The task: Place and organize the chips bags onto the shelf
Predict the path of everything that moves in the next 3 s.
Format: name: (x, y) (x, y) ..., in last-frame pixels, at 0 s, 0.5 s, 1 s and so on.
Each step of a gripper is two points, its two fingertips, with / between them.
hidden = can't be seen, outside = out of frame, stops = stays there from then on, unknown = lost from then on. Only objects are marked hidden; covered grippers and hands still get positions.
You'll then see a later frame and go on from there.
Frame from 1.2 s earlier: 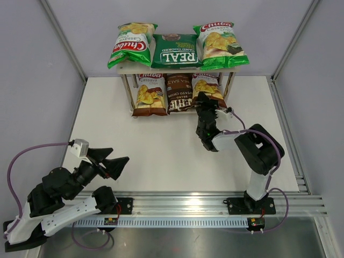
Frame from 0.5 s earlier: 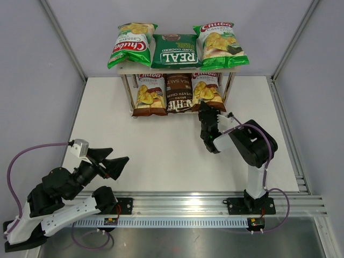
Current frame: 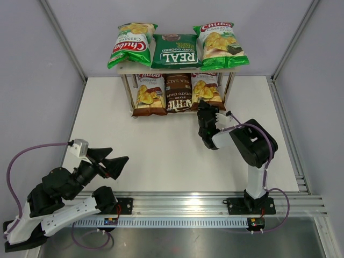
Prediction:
robot's left gripper: (112, 149)/(127, 156) (107, 148)/(124, 152) (98, 146)/(117, 145) (96, 142)/(117, 138) (99, 140)/(119, 138) stops
robot's right gripper: (202, 100)/(203, 106) (203, 100)/(206, 113) (207, 106)/(218, 116) (226, 121)/(247, 124) (241, 128)/(263, 130) (242, 135)/(264, 136) (239, 134)/(261, 135)

